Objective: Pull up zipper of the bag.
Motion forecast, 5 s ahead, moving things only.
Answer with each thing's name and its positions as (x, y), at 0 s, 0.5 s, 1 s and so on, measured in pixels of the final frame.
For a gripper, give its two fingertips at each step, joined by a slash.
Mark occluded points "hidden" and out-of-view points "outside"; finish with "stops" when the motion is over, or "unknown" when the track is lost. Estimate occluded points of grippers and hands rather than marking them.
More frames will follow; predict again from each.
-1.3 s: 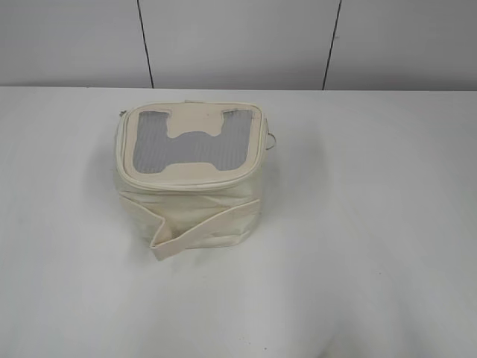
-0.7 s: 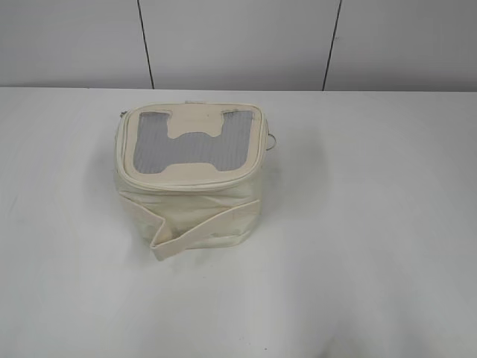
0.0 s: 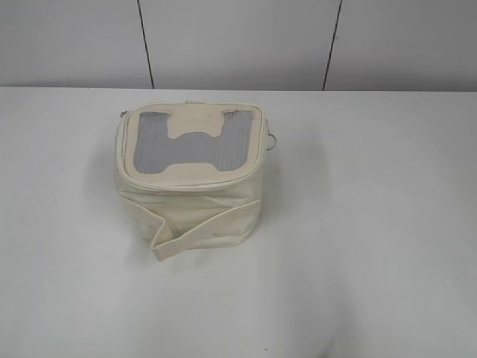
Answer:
metal ring zipper pull: (119, 125) (119, 125) (119, 125) (119, 126) (119, 127) (118, 128) (119, 128) (120, 127) (121, 126) (117, 122) (100, 145)
robot's left gripper: outside outside outside outside outside (46, 50)/(56, 48) (85, 121)/(95, 135) (110, 124)/(121, 145) (118, 130)/(128, 147) (133, 136)/(133, 137) (91, 154)/(92, 154)
robot's right gripper: outside (375, 86)/(398, 77) (191, 62)/(205, 56) (153, 104)/(167, 96) (164, 114)/(166, 113) stops

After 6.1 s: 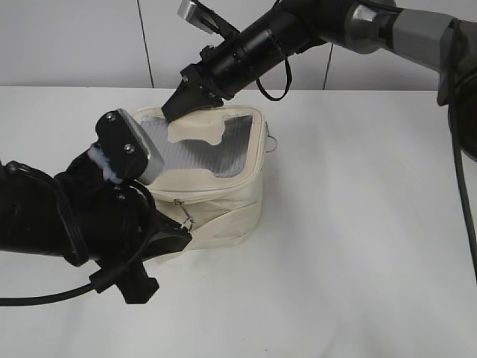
metal ring zipper pull: (186, 216) (186, 215) (183, 214) (181, 213) (182, 211) (182, 208) stops
metal ring zipper pull: (270, 139) (270, 139) (270, 139) (270, 139) (267, 139) (264, 139) (264, 139) (264, 140) (265, 142) (267, 142) (275, 157)
robot's left gripper: (187, 243)/(188, 245) (190, 241)/(205, 267) (124, 97)/(141, 109) (223, 68)/(232, 79) (221, 107)/(227, 118) (222, 116)/(222, 117) stops
robot's right gripper: (165, 115)/(166, 115) (173, 91)/(188, 94) (282, 66)/(293, 73) (303, 127)/(316, 127) (303, 125)/(316, 120) (281, 143)/(295, 129) (265, 153)/(280, 141) (259, 150)/(274, 138) (253, 160)/(267, 151) (252, 148)/(253, 148) (274, 170)/(275, 170)

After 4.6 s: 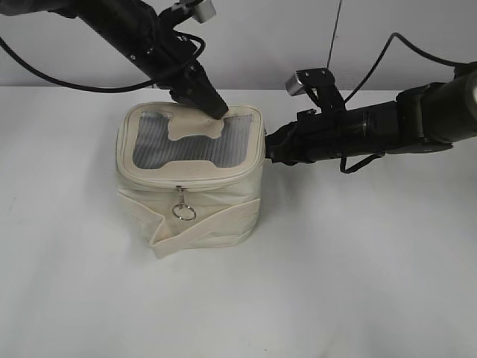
cream fabric bag with mesh lid: (189, 175) (191, 174) (192, 173) (193, 170) (197, 165) (200, 160) stops
metal ring zipper pull: (183, 207) (186, 207) (186, 204) (170, 197) (178, 189) (186, 182) (189, 186) (188, 191) stops
metal ring zipper pull: (267, 142) (275, 161) (230, 207) (182, 198) (191, 190) (201, 182) (203, 186) (201, 191) stops
robot's left gripper: (223, 116)/(223, 117) (224, 116)/(225, 117) (226, 115)/(227, 115) (234, 116)/(235, 117) (233, 109)/(235, 109) (233, 99)/(235, 99) (229, 92)/(241, 92) (157, 53)/(171, 53) outside stops
robot's right gripper: (253, 150)/(253, 150) (279, 179)/(279, 179) (229, 232)/(229, 232) (165, 228)/(165, 228) (183, 228)/(184, 227) (164, 205)/(165, 205) (224, 241)/(254, 232) (385, 218)/(420, 200) outside stops

